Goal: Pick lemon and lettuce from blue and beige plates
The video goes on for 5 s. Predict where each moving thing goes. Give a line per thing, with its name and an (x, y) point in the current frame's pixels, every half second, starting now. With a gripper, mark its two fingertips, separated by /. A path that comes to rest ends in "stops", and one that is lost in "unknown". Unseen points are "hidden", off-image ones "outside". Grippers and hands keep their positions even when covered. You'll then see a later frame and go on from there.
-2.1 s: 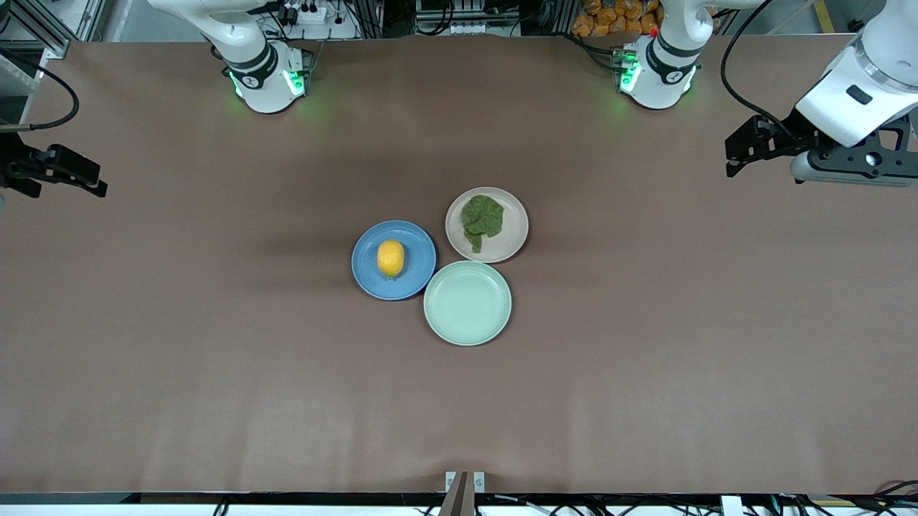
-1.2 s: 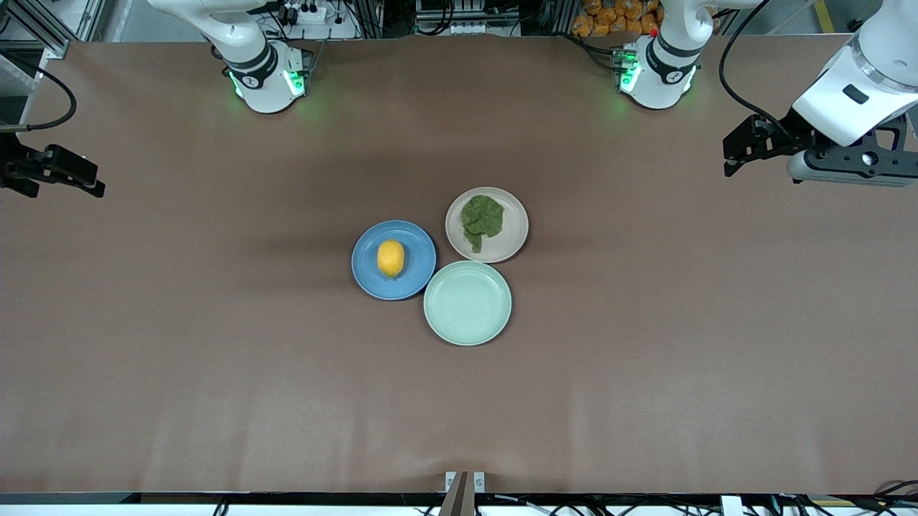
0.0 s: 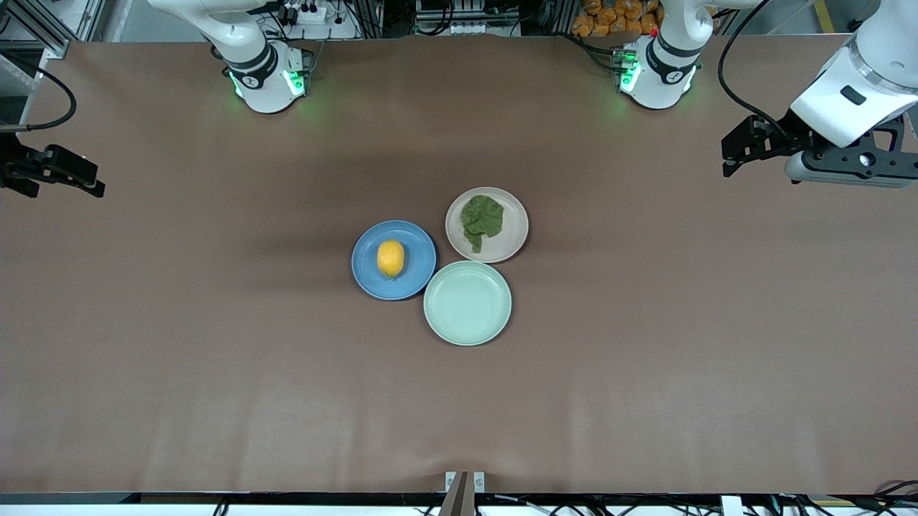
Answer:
robot's left gripper: (727, 173)/(789, 179) (726, 173)/(789, 179) (726, 173)/(789, 179) (726, 174)/(788, 179) (725, 176)/(786, 181) (724, 176)/(786, 181) (722, 178)/(783, 184) (658, 195)/(714, 202) (593, 208)/(644, 217) (563, 227)/(610, 234) (503, 234)/(545, 240)
robot's right gripper: (41, 192)/(101, 192) (41, 192)/(101, 192) (40, 192)/(101, 192) (40, 192)/(101, 192) (40, 192)/(101, 192) (40, 192)/(101, 192) (40, 192)/(101, 192) (41, 192)/(101, 192) (60, 199)/(118, 197) (123, 236)/(176, 230) (183, 250)/(233, 247)

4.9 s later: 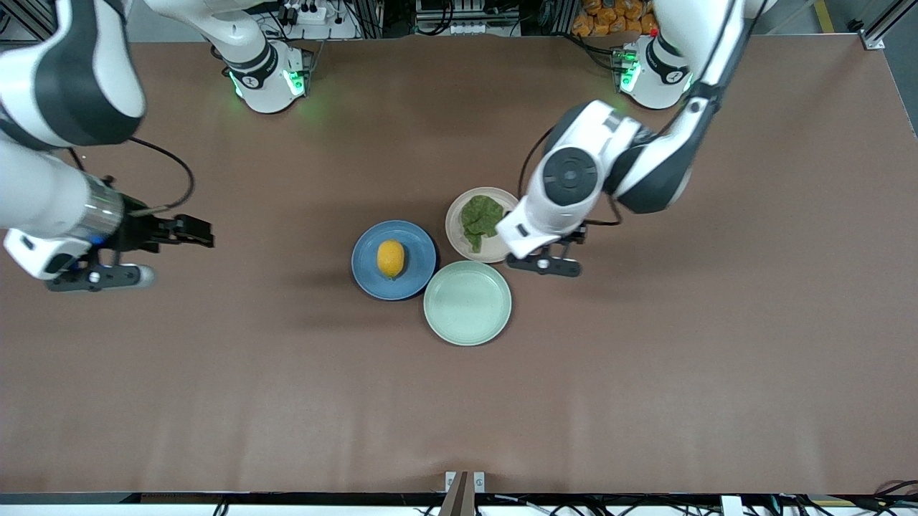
yellow lemon: (390, 258) (390, 258) (390, 258) (390, 258) (390, 258) (390, 258) (390, 258) (390, 259) (380, 261) (351, 264) (321, 268)
green lettuce leaf: (482, 219) hidden (482, 219) (482, 219) (482, 219) (482, 219) (480, 219) (478, 219) (485, 225) (512, 243) (538, 261)
robot's left gripper: (516, 234)/(560, 240) (483, 228)/(523, 234) (469, 223)/(507, 229) (460, 220)/(497, 226) (461, 219)/(496, 224) (461, 216)/(495, 222) (466, 217)/(484, 219) (474, 219)/(475, 219) (470, 219)/(472, 219) (482, 231)/(484, 231) (523, 251)/(525, 251)
robot's right gripper: (162, 247)/(212, 242) (235, 255)/(282, 253) (273, 258)/(318, 256) (317, 255)/(358, 257) (347, 258)/(385, 263) (363, 255)/(400, 261) (372, 255)/(408, 261) (377, 255)/(411, 260) (383, 257)/(405, 261) (368, 257)/(391, 262) (323, 264)/(348, 266)

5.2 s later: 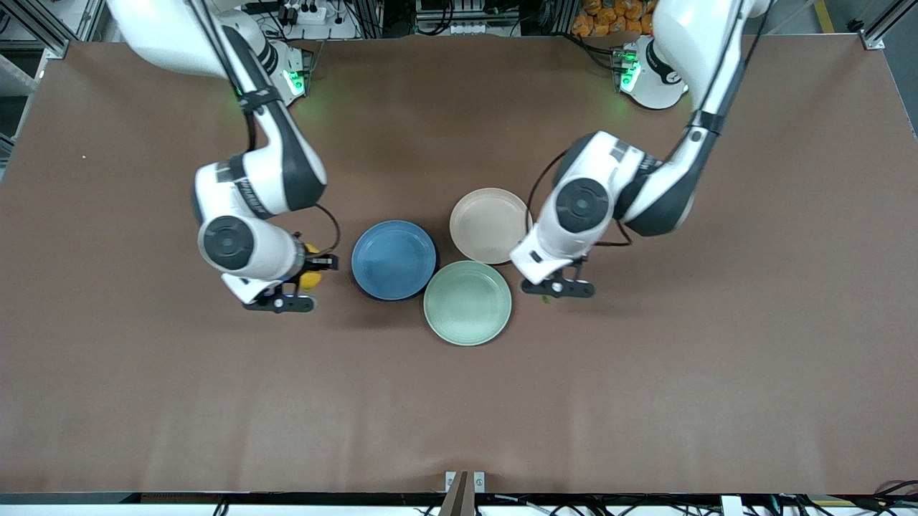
yellow lemon: (307, 269) (256, 276) (226, 280) stops
green lettuce leaf: (551, 269) (601, 285) (640, 294) (664, 308) (669, 312) (660, 316) (653, 319) stops
robot's left gripper: (544, 260)/(545, 260) (600, 285)/(602, 285) (633, 295)/(635, 295) (653, 310)/(655, 310) (671, 317)/(672, 317) (663, 320)/(665, 320) (647, 322)/(674, 323) (644, 325)/(686, 328) (639, 319)/(680, 322) (638, 284)/(679, 288) (657, 250)/(703, 252)
robot's right gripper: (300, 264)/(326, 265) (246, 272)/(273, 271) (212, 276)/(239, 276) (218, 278)/(244, 277) (210, 287)/(234, 287) (213, 290)/(237, 289) (212, 290)/(237, 289) (207, 291)/(243, 289) (198, 290)/(236, 289) (174, 291)/(216, 290) (152, 285)/(197, 284)

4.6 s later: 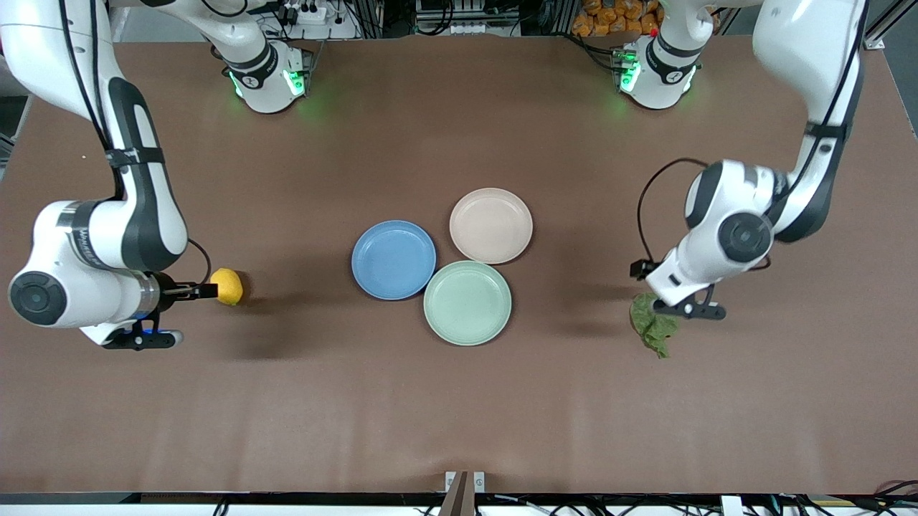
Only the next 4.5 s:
robot's left gripper: (640, 277)/(682, 282) (661, 245)/(708, 248) (684, 220)/(738, 223) (699, 202)/(756, 204) (715, 170)/(776, 174) stops
robot's right gripper: (170, 291)/(213, 290) (148, 284)/(193, 284) (124, 266)/(172, 265) (101, 238)/(153, 237) (82, 212)/(136, 211) (58, 188)/(116, 187) (54, 180)/(112, 181) (48, 191)/(107, 192) stops

